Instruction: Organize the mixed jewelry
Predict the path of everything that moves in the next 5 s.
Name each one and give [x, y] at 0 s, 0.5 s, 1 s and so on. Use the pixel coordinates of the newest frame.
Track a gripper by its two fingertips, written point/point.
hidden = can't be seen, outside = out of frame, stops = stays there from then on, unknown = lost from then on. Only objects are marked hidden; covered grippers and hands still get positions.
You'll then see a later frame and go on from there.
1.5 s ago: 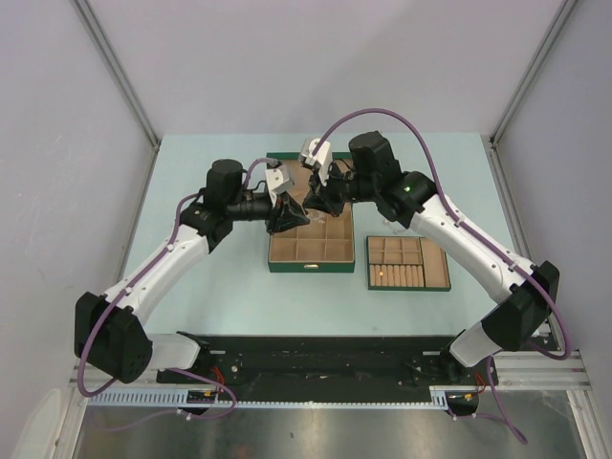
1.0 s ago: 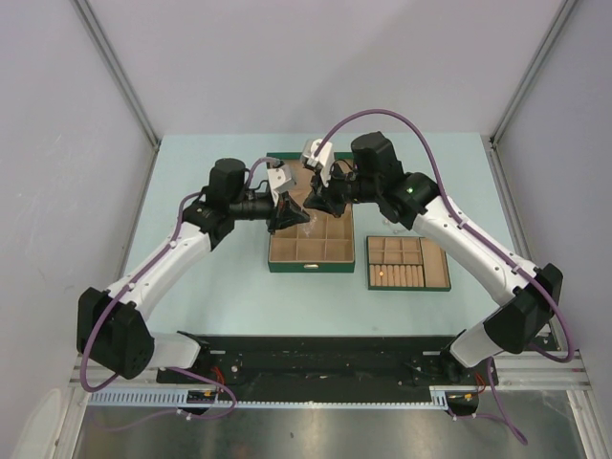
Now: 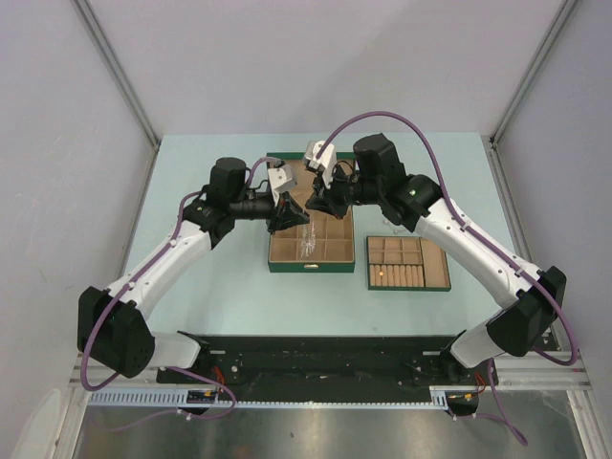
silver necklace: [307, 242] [311, 235] [313, 230] [313, 222] [311, 206] [311, 195] [312, 188] stops
robot's left gripper: [310, 217]/[311, 220] [311, 218]/[311, 218] [310, 216]/[310, 216] [304, 208]/[304, 208] [300, 195]/[300, 195] [302, 179]/[302, 179] [305, 169]/[305, 169] [304, 168]/[304, 168] [304, 167]/[304, 167] stops
robot's right gripper: [306, 204]/[306, 204] [307, 205]/[307, 205] [311, 204]/[311, 204] [317, 199]/[317, 199] [322, 191]/[322, 191] [325, 178]/[325, 178] [329, 168]/[329, 168] [328, 166]/[328, 166] [331, 165]/[331, 165] stops

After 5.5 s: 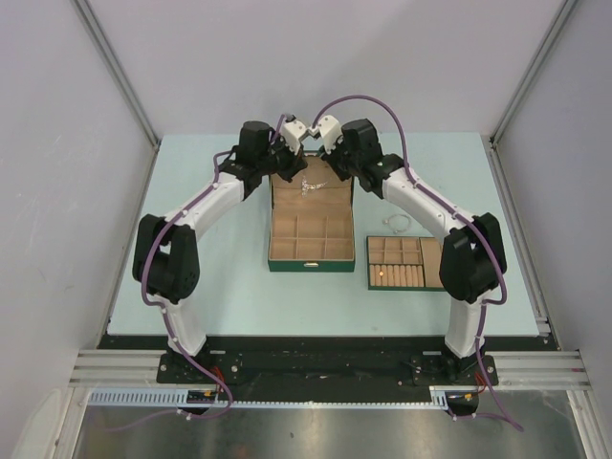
robot's left gripper: [307, 164]/[307, 164] [308, 165]/[308, 165] [307, 163]/[307, 163] [306, 164]/[308, 165] [303, 171]/[310, 177] [293, 174]/[304, 184] [278, 178]/[293, 192] [282, 183]/[291, 203] [283, 185]/[291, 206] [288, 185]/[296, 206] [288, 187]/[295, 204]
robot's right gripper: [333, 164]/[334, 163] [334, 164]/[335, 163] [334, 164]/[335, 163] [328, 169]/[329, 168] [328, 180]/[332, 176] [323, 187]/[328, 181] [322, 191]/[328, 183] [322, 193]/[330, 181] [319, 190]/[328, 181] [323, 200]/[331, 192] [325, 200]/[333, 193]

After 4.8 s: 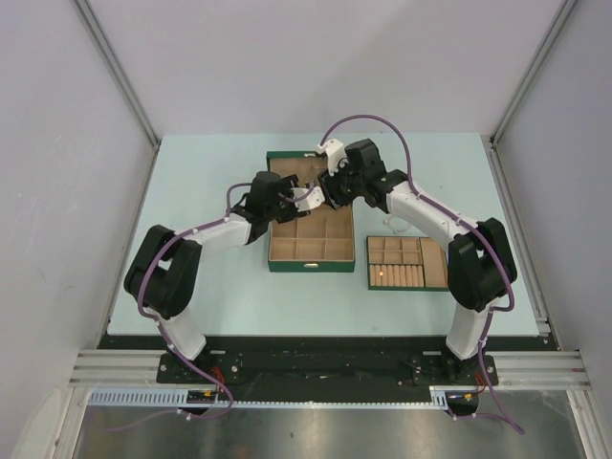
robot's right gripper: [324, 200]/[332, 193] [326, 200]/[334, 193] [327, 200]/[335, 193] [322, 203]/[331, 197] [317, 206]/[325, 201] [315, 204]/[324, 199] [312, 206]/[322, 201] [315, 205]/[326, 199] [314, 204]/[324, 199] [315, 200]/[317, 200] [316, 201]/[316, 201]

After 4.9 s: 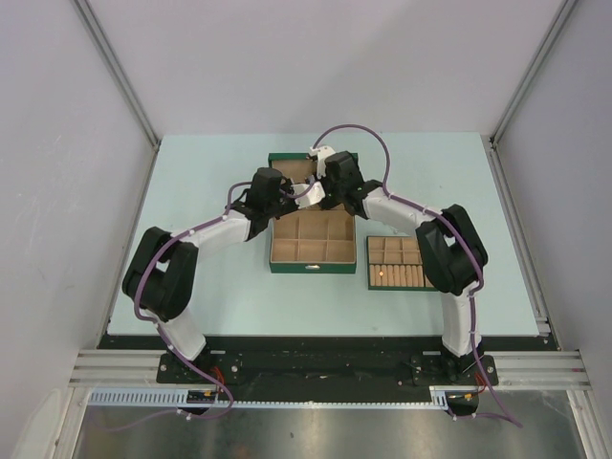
robot's right gripper: [316, 200]/[316, 200] [317, 195]/[317, 195] [318, 192]/[318, 192] [319, 180]/[319, 180] [321, 178]/[321, 178] [323, 174]/[323, 174] [322, 173]/[322, 173] [322, 181]/[322, 181] [320, 185]/[320, 185] stops

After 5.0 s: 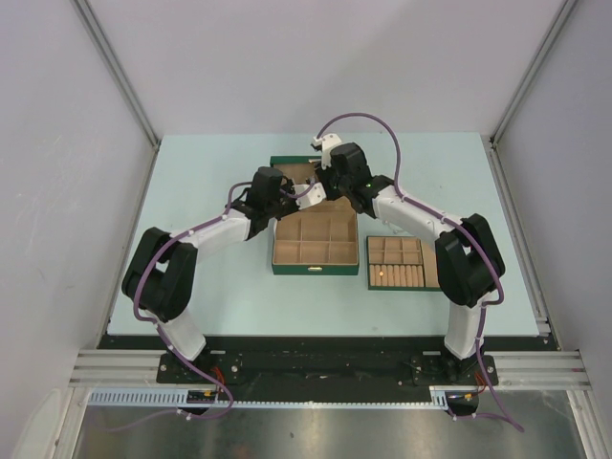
green jewelry box with lid: [316, 216] [316, 216] [318, 217] [319, 218] [324, 220] stops
robot's right gripper: [321, 187]/[325, 185] [319, 189]/[323, 187] [319, 193]/[323, 191] [316, 195]/[319, 193] [319, 197]/[323, 194] [319, 199]/[325, 196] [322, 195]/[328, 192] [326, 194]/[331, 191] [331, 193]/[335, 191] [331, 197]/[335, 195] [332, 198]/[338, 195]

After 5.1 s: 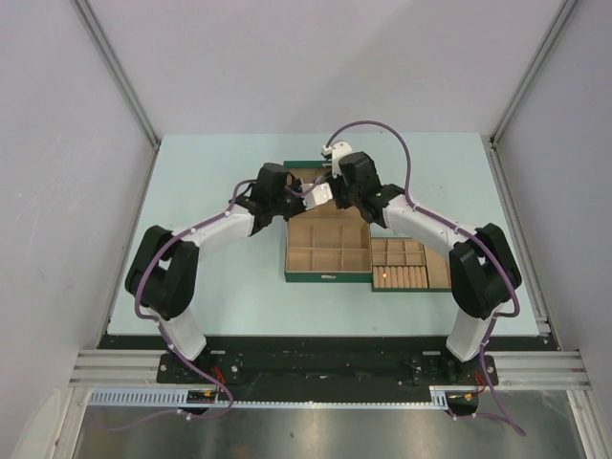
robot's left gripper: [304, 201]/[304, 201] [303, 199]/[303, 199] [302, 200]/[302, 200] [299, 202]/[299, 202] [298, 203]/[298, 203] [303, 194]/[303, 194] [303, 194]/[303, 194] [304, 195]/[304, 195] [304, 190]/[304, 190] [297, 195]/[298, 196] [287, 210]/[294, 221]
robot's right gripper: [333, 196]/[339, 192] [330, 192]/[337, 189] [321, 194]/[327, 191] [316, 194]/[321, 191] [315, 192]/[320, 189] [323, 207]/[328, 205] [323, 205]/[329, 201] [324, 201]/[331, 197] [331, 200]/[342, 193] [362, 201]/[379, 191] [393, 208]/[413, 198]

